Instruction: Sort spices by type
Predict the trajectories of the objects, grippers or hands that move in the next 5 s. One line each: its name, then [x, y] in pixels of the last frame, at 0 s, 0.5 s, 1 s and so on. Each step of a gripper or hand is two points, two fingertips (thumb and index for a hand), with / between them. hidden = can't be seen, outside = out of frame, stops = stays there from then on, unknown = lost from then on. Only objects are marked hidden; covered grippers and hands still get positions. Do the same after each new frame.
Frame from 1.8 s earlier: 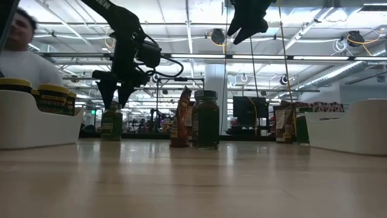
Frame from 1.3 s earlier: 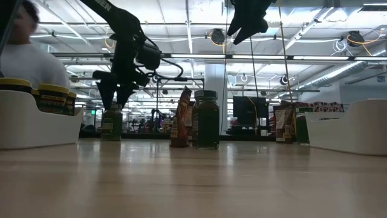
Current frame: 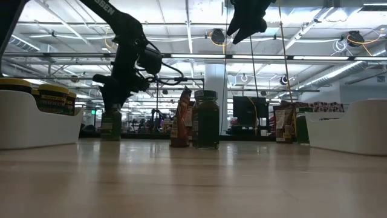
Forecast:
green-labeled spice jar: [111, 122] [124, 102] [137, 82] [128, 56] [122, 36] hidden hidden hidden hidden hidden hidden
robot's left gripper: [115, 113]/[108, 113] [121, 100]/[115, 100] [136, 74]/[131, 71] [137, 55]/[131, 49] [111, 25]/[106, 8] outside outside outside outside outside outside
robot's right gripper: [228, 35]/[234, 43] [229, 37]/[235, 44] [230, 40]/[237, 47] [231, 43]/[238, 49] [226, 38]/[231, 43] [218, 27]/[221, 34] [208, 7]/[213, 21] outside/[210, 9] outside/[210, 8] outside/[209, 9] outside/[213, 12]

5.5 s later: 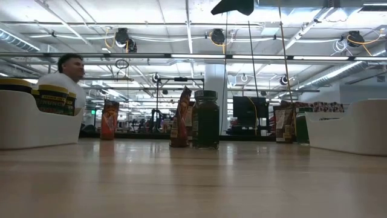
robot's left gripper: outside outside outside outside [158, 13]/outside [196, 50]/[206, 39] [201, 90]/[210, 87] [206, 100]/[219, 96] [203, 104]/[217, 103] [202, 112]/[216, 111] [202, 116]/[216, 115]
robot's right gripper: outside/[213, 12] outside/[213, 12] outside/[212, 12] outside/[214, 14] [229, 20]/[231, 31] [250, 29]/[252, 35] [245, 46]/[254, 54] stops

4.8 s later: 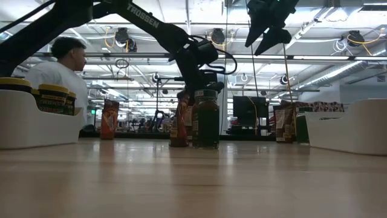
green-labeled spice jar: hidden hidden hidden hidden [210, 84] [195, 41] [161, 2] hidden hidden hidden hidden
robot's left gripper: [202, 115]/[215, 115] [203, 115]/[216, 115] [205, 115]/[214, 115] [206, 109]/[214, 109] [209, 74]/[217, 71] [194, 33]/[201, 26] outside outside outside outside outside
robot's right gripper: [246, 47]/[255, 55] [248, 48]/[256, 56] [248, 48]/[256, 56] [250, 50]/[259, 57] [251, 50]/[258, 57] [253, 51]/[258, 57] [247, 41]/[251, 50] [228, 2]/[233, 22] outside/[226, 20] [216, 2]/[225, 27] [217, 2]/[225, 27]

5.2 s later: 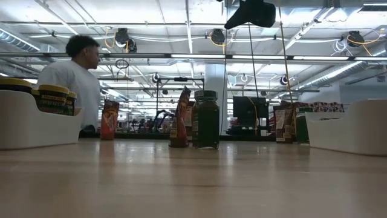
robot's left gripper: outside outside outside outside outside outside outside [216, 34]/[222, 18] [227, 74]/[234, 64] [211, 95]/[214, 88] [208, 98]/[212, 93]
robot's right gripper: [217, 2]/[226, 27] [217, 2]/[225, 27] [217, 2]/[225, 27] [217, 2]/[225, 27] [217, 2]/[225, 27] [219, 2]/[226, 26] [253, 8]/[257, 24] outside/[271, 12] [275, 7]/[276, 17] [271, 9]/[273, 20] [265, 9]/[268, 19]

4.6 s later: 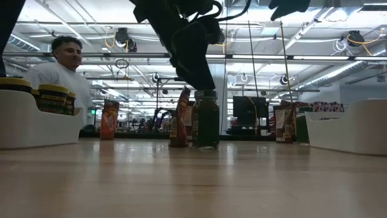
dark green spice jar: [206, 120] [206, 120] [206, 120] [206, 120] [211, 110] [216, 50] [198, 2] hidden hidden hidden hidden
person's hand: outside outside [98, 69]/[100, 63] [86, 62]/[86, 56] [86, 61]/[86, 54] [86, 61]/[85, 54] outside outside outside outside outside
robot's left gripper: [208, 96]/[212, 90] [210, 102]/[214, 97] [210, 106]/[214, 102] [210, 106]/[213, 103] [212, 103]/[215, 100] [227, 41]/[231, 30] outside outside outside outside outside
robot's right gripper: [269, 8]/[271, 19] [265, 9]/[268, 19] [266, 9]/[268, 19] [266, 9]/[268, 19] [266, 9]/[268, 19] [267, 10]/[268, 19] [263, 2]/[267, 16] outside/[241, 13] outside/[219, 4] outside/[219, 0] outside/[221, 4]

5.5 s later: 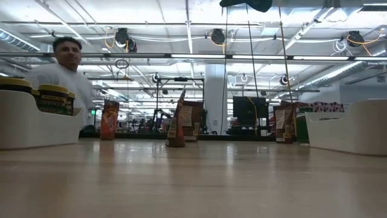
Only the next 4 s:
robot's left gripper: outside outside outside outside outside outside outside outside [94, 14]/outside
robot's right gripper: outside/[221, 4] outside/[221, 4] outside/[221, 4] outside/[221, 4] outside/[221, 4] outside/[221, 4] outside/[221, 4] outside/[221, 4] [230, 31]/[239, 44]

